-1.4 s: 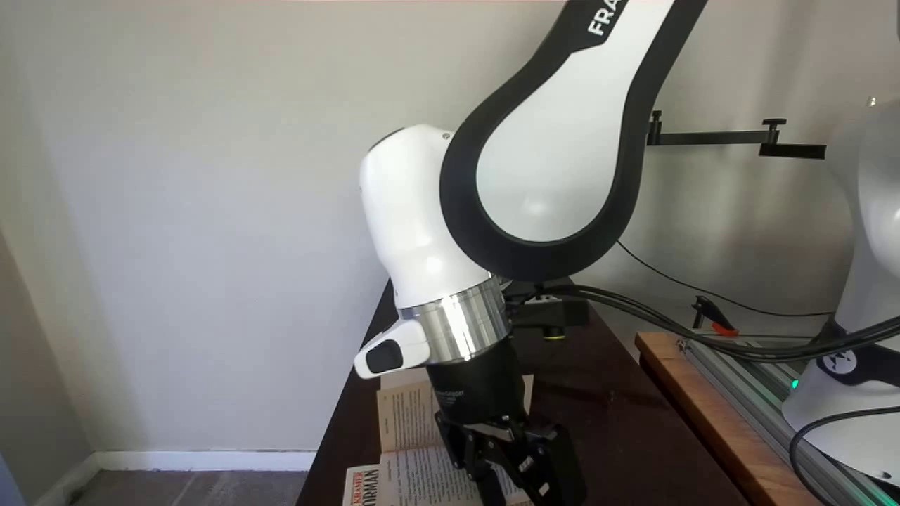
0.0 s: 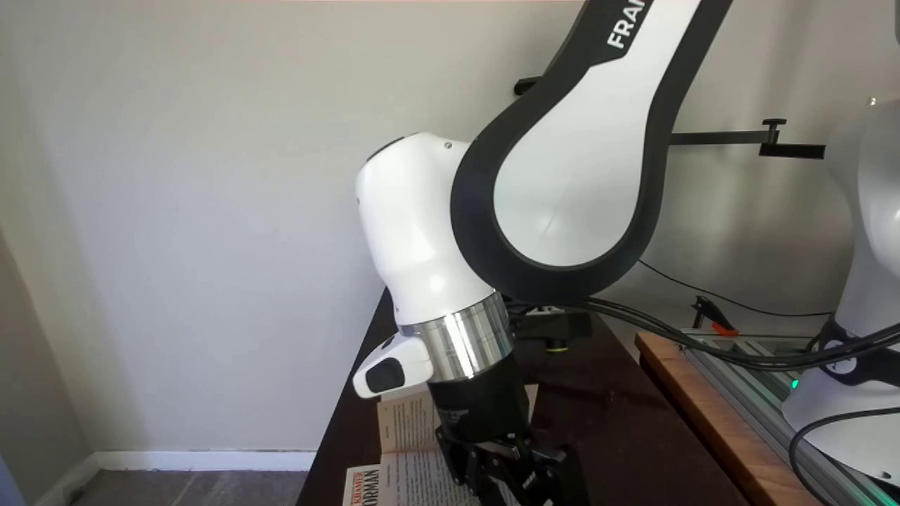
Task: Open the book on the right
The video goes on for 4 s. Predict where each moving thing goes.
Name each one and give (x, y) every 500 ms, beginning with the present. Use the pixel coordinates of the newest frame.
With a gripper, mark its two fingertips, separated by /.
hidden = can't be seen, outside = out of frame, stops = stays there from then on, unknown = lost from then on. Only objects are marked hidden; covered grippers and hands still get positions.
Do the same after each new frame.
gripper: outside outside outside outside (455, 495)/(456, 496) (410, 400)/(410, 401) (398, 318)/(400, 320) (434, 270)/(445, 280) (473, 229)/(491, 236)

